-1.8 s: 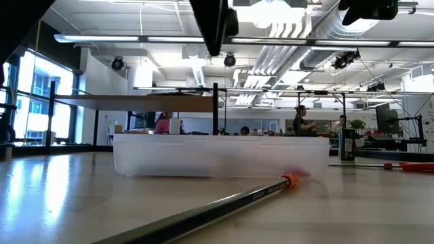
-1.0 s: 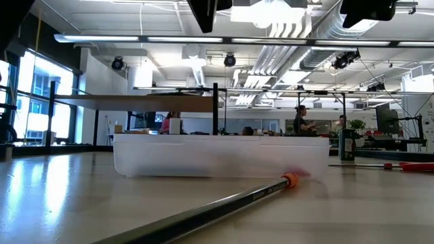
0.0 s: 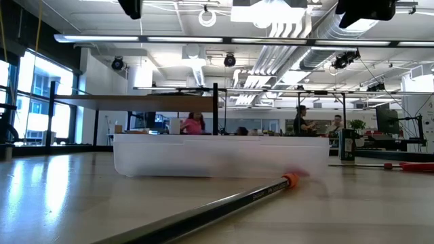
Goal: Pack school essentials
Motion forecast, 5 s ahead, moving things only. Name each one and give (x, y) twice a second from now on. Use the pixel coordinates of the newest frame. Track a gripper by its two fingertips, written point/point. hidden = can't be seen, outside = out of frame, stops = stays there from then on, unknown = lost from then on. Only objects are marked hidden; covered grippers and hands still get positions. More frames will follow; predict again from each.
robot's left gripper: (142, 19)/(139, 16) (144, 26)/(143, 24) (177, 49)/(174, 36) (188, 98)/(181, 91) (184, 123)/(180, 122) (180, 131)/(175, 131) (179, 139)/(173, 139) (173, 143)/(166, 144) (169, 151)/(162, 152) (165, 152)/(164, 152) (161, 147)/(160, 147)

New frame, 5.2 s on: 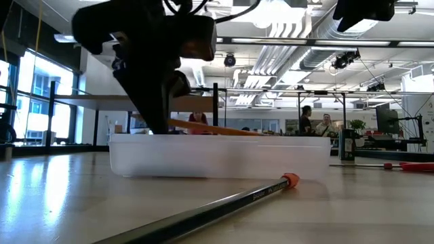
robot's left gripper: (170, 135)/(170, 134) (175, 134)/(174, 134) (180, 136)/(180, 135) (179, 135)/(179, 132) (183, 108)/(181, 101) (207, 41)/(206, 32) (190, 42)/(189, 35) (163, 52)/(163, 46) (167, 61)/(167, 56) (168, 64)/(168, 59) (148, 82)/(150, 79)
robot's right gripper: (336, 21)/(340, 31) (336, 21)/(340, 31) (336, 21)/(340, 31) (336, 21)/(340, 31) (336, 20)/(340, 30) (327, 18)/(332, 28) (291, 6)/(295, 18) (271, 12)/(275, 21) (273, 31)/(275, 37) (263, 52)/(268, 56) (255, 83)/(262, 88)

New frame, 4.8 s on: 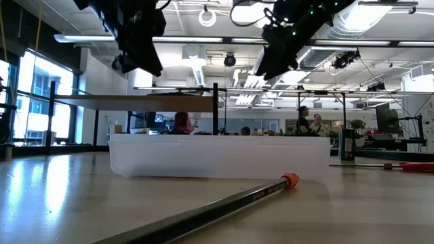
robot's left gripper: (160, 74)/(161, 70) (140, 88)/(141, 85) (132, 90)/(133, 88) stops
robot's right gripper: (257, 75)/(263, 79) (246, 79)/(253, 83) (255, 109)/(262, 112) (262, 125)/(274, 129) (263, 138)/(274, 141) (250, 140)/(259, 141) (251, 149)/(259, 150) (261, 157)/(269, 157) (265, 158)/(268, 158) (267, 159)/(268, 159) (269, 153)/(269, 153)

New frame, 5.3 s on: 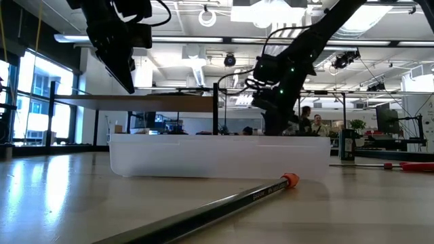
pink pen: hidden (273, 105) (261, 70) (249, 48) (231, 64) (235, 107) (237, 125) hidden hidden hidden hidden
robot's left gripper: (131, 92)/(131, 90) (131, 92)/(131, 90) (126, 93)/(128, 91) (125, 93)/(126, 90) (120, 91)/(120, 88) (118, 90)/(118, 87) (118, 90)/(118, 87) (120, 93)/(120, 90) (116, 92)/(118, 83) (123, 74)/(122, 60) (120, 38)/(111, 14)
robot's right gripper: (266, 142)/(267, 142) (263, 106)/(264, 106) (252, 67)/(253, 67) (237, 42)/(237, 43) (203, 46)/(204, 48) (214, 112)/(214, 112) (214, 123)/(216, 126) (212, 116)/(220, 126) (213, 87)/(225, 100) (226, 19)/(237, 34) outside/(245, 1)

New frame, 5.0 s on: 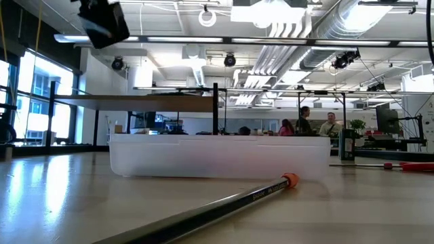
robot's left gripper: (121, 34)/(112, 9) outside outside outside outside (128, 3)/outside (89, 24)/outside (64, 82)/(73, 24) (81, 141)/(98, 78) (199, 6)/outside (192, 88)/(240, 36)

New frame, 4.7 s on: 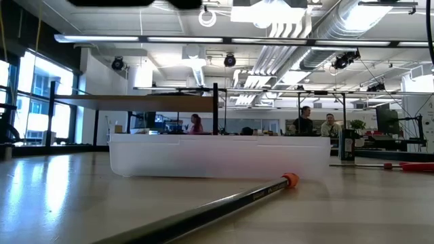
dark pencil with orange eraser cap: (201, 216) (201, 216) (201, 216) (196, 216) (174, 213) (181, 210) (216, 215) (255, 223) (280, 224) (283, 222) (283, 222)
robot's left gripper: (222, 8)/outside (182, 103)/(228, 60) (160, 173)/(202, 162) (141, 213)/(173, 228) (82, 243)/outside outside outside (146, 232)/(146, 232) (209, 159)/(209, 159) (257, 137)/(257, 137) outside

